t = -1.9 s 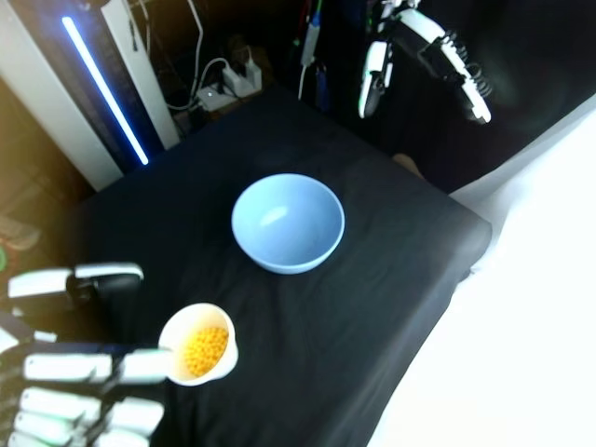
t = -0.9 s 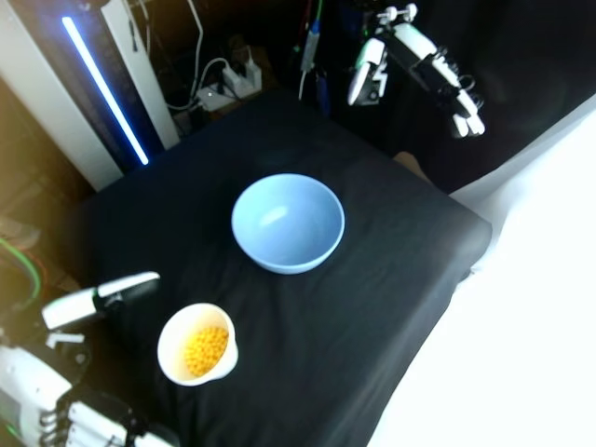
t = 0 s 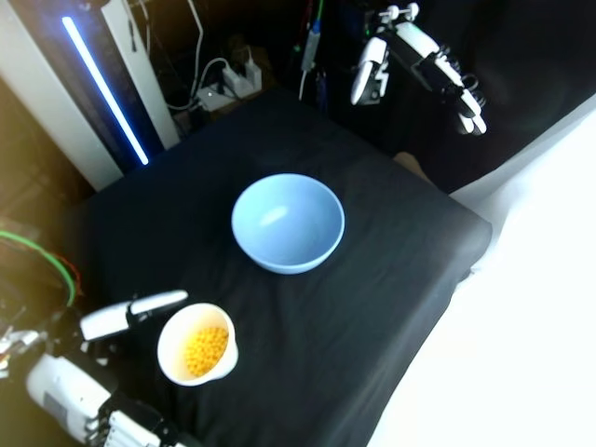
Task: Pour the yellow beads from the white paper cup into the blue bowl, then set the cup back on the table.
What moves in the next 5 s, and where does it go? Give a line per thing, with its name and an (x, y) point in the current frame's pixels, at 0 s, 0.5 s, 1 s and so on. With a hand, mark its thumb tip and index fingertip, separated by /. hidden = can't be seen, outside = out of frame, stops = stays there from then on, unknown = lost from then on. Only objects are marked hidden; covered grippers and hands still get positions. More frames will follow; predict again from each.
white paper cup: (197, 345) (197, 345) (197, 345) (198, 341) (196, 333) (195, 327) (192, 311) (195, 292) (212, 272) (225, 269) (238, 266)
yellow beads: (206, 350) (206, 350) (206, 350) (207, 349) (205, 342) (203, 338) (199, 323) (199, 306) (210, 290) (223, 287) (235, 284)
left robot hand: (186, 296)/(207, 445) (185, 286)/(213, 445) (195, 273)/(238, 426) (211, 279)/(255, 403) (216, 291)/(252, 366) (216, 289)/(251, 351) (207, 273)/(248, 332) (205, 254)/(252, 310) (218, 237)/(270, 288) (229, 236)/(279, 284) (241, 235)/(287, 280)
right robot hand: (354, 102)/(483, 131) (353, 107)/(482, 134) (351, 111)/(479, 138) (349, 112)/(479, 140) (344, 110)/(469, 147) (342, 107)/(468, 147) (342, 108)/(468, 148) (342, 110)/(467, 149) (339, 114)/(463, 153) (338, 117)/(462, 156) (336, 119)/(461, 160)

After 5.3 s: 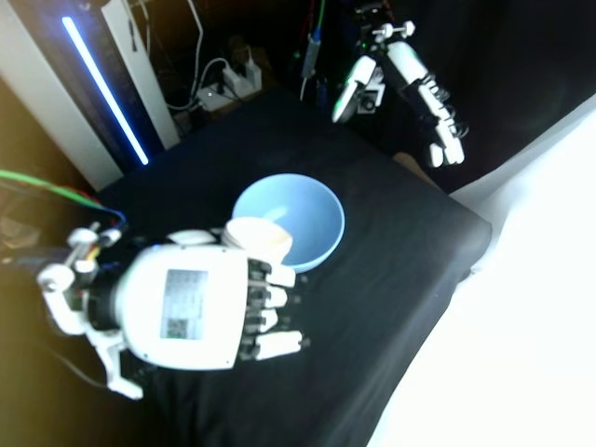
white paper cup: (248, 264) (256, 260) (261, 256) (261, 253) (258, 251) (250, 256) (235, 267) (196, 305) (157, 342) (166, 343) (174, 344)
yellow beads: (244, 281) (257, 268) (274, 246) (284, 238) stops
left robot hand: (249, 234)/(293, 277) (257, 229)/(302, 262) (263, 219)/(309, 243) (266, 212)/(312, 231) (263, 208)/(311, 227) (249, 215)/(305, 252) (232, 226)/(294, 280) (205, 260)/(262, 318) (178, 293)/(230, 356) (189, 291)/(244, 365) (201, 289)/(257, 374)
right robot hand: (335, 121)/(460, 162) (330, 126)/(453, 169) (325, 130)/(448, 174) (324, 133)/(445, 177) (324, 135)/(443, 178) stops

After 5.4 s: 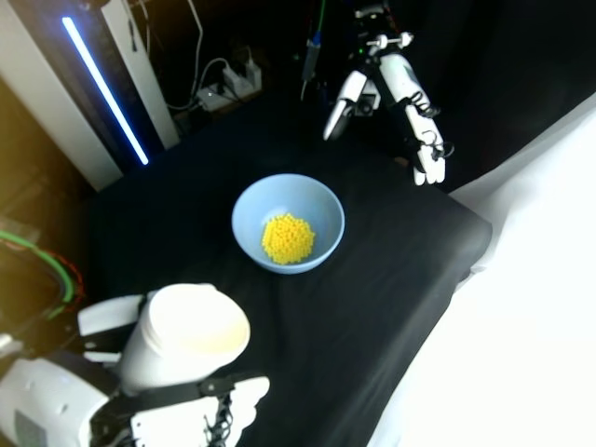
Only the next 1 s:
white paper cup: (181, 345) (168, 343) (155, 341)
left robot hand: (210, 288)/(268, 382) (211, 282)/(273, 405) (211, 277)/(278, 427)

